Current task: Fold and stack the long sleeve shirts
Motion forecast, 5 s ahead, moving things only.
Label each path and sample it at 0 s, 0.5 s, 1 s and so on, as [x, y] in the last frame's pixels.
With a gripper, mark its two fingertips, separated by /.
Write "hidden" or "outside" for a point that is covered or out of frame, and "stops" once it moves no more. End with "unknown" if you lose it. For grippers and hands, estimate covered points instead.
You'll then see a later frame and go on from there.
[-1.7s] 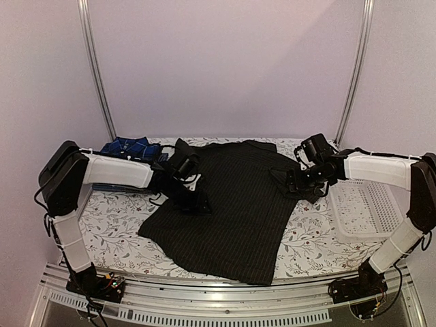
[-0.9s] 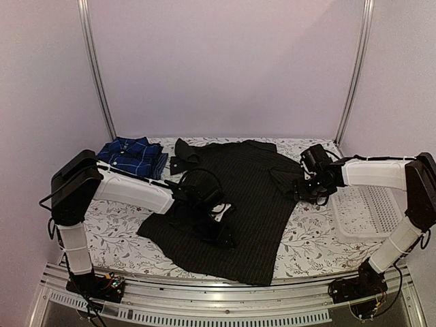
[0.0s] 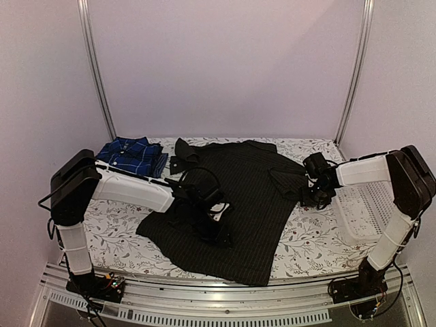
dark pinstriped long sleeve shirt: [223, 209] [223, 209] [223, 209] [224, 207] [228, 204] [230, 203] [230, 203] [230, 203] [230, 202] [229, 203] [225, 201]
robot's left gripper: [220, 243]/[232, 245] [221, 240]/[233, 242] [225, 223]/[238, 225] [234, 215]/[246, 217] [256, 249]/[268, 255] [269, 282]/[281, 287] [264, 280]/[275, 284] [260, 279]/[265, 281] [261, 276]/[261, 276] [236, 292]/[236, 292] [209, 271]/[209, 271]
robot's right gripper: [303, 201]/[318, 200] [309, 193]/[310, 192] [290, 175]/[290, 175] [272, 151]/[272, 151] [297, 103]/[297, 104] [310, 96]/[310, 96] [309, 100]/[309, 100] [307, 101]/[308, 101] [312, 82]/[312, 82] [303, 76]/[303, 76] [278, 78]/[278, 78]

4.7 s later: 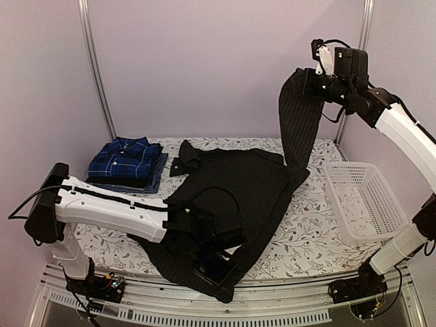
dark pinstriped long sleeve shirt: [228, 202] [223, 201] [219, 203] [216, 207] [214, 210] [216, 211] [221, 208] [226, 206] stops
robot's left gripper: [227, 285]/[227, 285] [202, 271]/[202, 271] [195, 279]/[195, 279] [191, 277]/[194, 278] [190, 260]/[199, 263] [218, 259]/[224, 261] [238, 260]/[243, 262] [258, 252]/[263, 253] [264, 269]/[269, 271] [262, 284]/[266, 287] [260, 256]/[265, 258]
robot's right gripper: [296, 77]/[296, 77] [269, 79]/[269, 79] [251, 81]/[251, 81] [254, 114]/[254, 114] [255, 192]/[255, 192] [259, 205]/[259, 205] [272, 185]/[272, 185] [271, 175]/[271, 175] stops

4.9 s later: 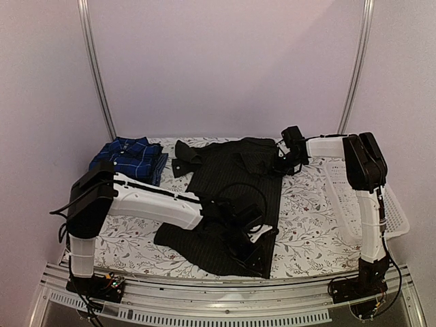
dark pinstriped long sleeve shirt: [227, 206] [231, 204] [231, 204] [231, 204] [231, 204] [231, 203] [232, 200] [233, 197] [232, 198] [232, 201] [232, 202]
robot's left gripper: [260, 269]/[264, 271] [246, 239]/[251, 239] [235, 213]/[240, 213] [227, 208]/[232, 206] [227, 206]/[232, 204] [209, 196]/[214, 193] [212, 196]/[217, 193] [216, 195]/[220, 192] [220, 191]/[225, 188] [220, 188]/[225, 186] [219, 193]/[224, 191]
robot's right gripper: [271, 173]/[271, 173] [272, 170]/[272, 170] [268, 159]/[268, 159] [267, 201]/[267, 201] [258, 217]/[258, 217] [237, 133]/[237, 133] [272, 133]/[272, 133] [264, 93]/[264, 93] [245, 102]/[245, 103] [257, 125]/[257, 125] [279, 156]/[281, 165]

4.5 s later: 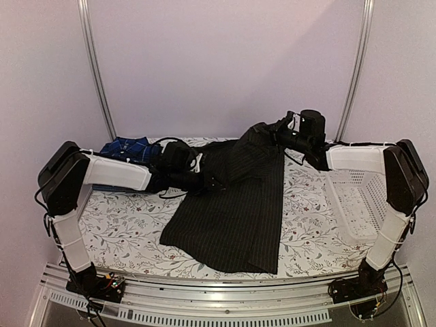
robot's left gripper: [220, 189]/[225, 186] [219, 194]/[224, 191] [218, 196]/[223, 194] [217, 198]/[222, 195] [216, 198]/[221, 196] [215, 199]/[221, 197] [219, 198]/[224, 195] [225, 201]/[230, 198] [227, 200]/[232, 198] [228, 203]/[233, 200] [231, 207]/[236, 205]
robot's right gripper: [259, 128]/[259, 128] [280, 157]/[283, 168] [282, 178]/[297, 182] [285, 178]/[299, 180] [285, 180]/[292, 181] [290, 188]/[290, 188] [286, 206]/[286, 206] [277, 203]/[277, 203] [271, 185]/[271, 185] [279, 214]/[291, 215] [258, 246]/[270, 241]

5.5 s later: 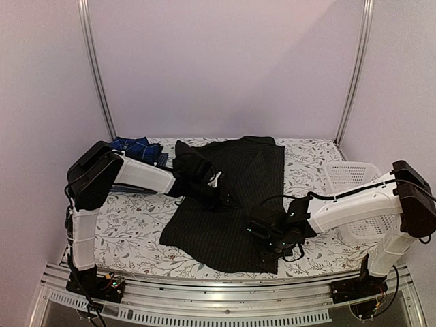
robot's left gripper: [233, 208]/[238, 206] [233, 208]/[239, 206] [233, 209]/[238, 206] [236, 206]/[241, 203] [237, 199]/[242, 196] [235, 192]/[236, 192] [235, 191]/[237, 190] [213, 181]/[220, 179] [169, 219]/[178, 217] [162, 229]/[174, 227] [170, 240]/[181, 237]
robot's right gripper: [260, 254]/[270, 250] [266, 248]/[267, 247] [251, 242]/[251, 242] [241, 246]/[255, 239] [258, 213]/[269, 214] [248, 219]/[256, 220] [246, 244]/[254, 243] [243, 238]/[257, 236] [259, 203]/[269, 205] [262, 209]/[270, 210] [266, 195]/[274, 197]

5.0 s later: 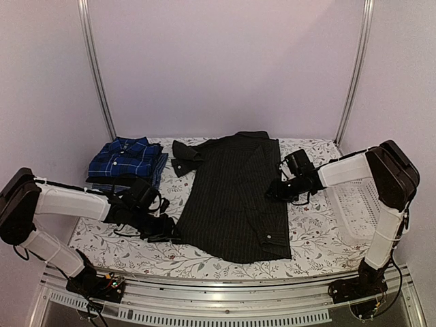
dark pinstriped long sleeve shirt: [236, 198] [237, 198] [239, 196] [242, 193] [242, 193] [239, 200] [235, 207] [232, 212] [231, 213] [232, 216] [233, 217]
robot's left gripper: [170, 239]/[181, 237] [180, 239]/[184, 238] [207, 205]/[207, 205] [218, 189]/[218, 189] [216, 191]/[216, 191] [203, 205]/[203, 205] [173, 236]/[174, 235] [155, 243]/[166, 240] [183, 239]/[192, 237] [194, 261]/[200, 260] [198, 250]/[207, 249]
robot's right gripper: [266, 195]/[274, 197] [247, 205]/[257, 203] [240, 233]/[252, 226] [229, 245]/[246, 233] [219, 258]/[235, 245] [234, 254]/[235, 253] [220, 275]/[221, 273] [218, 255]/[230, 245] [228, 225]/[236, 223] [243, 222]/[252, 222] [251, 221]/[260, 222]

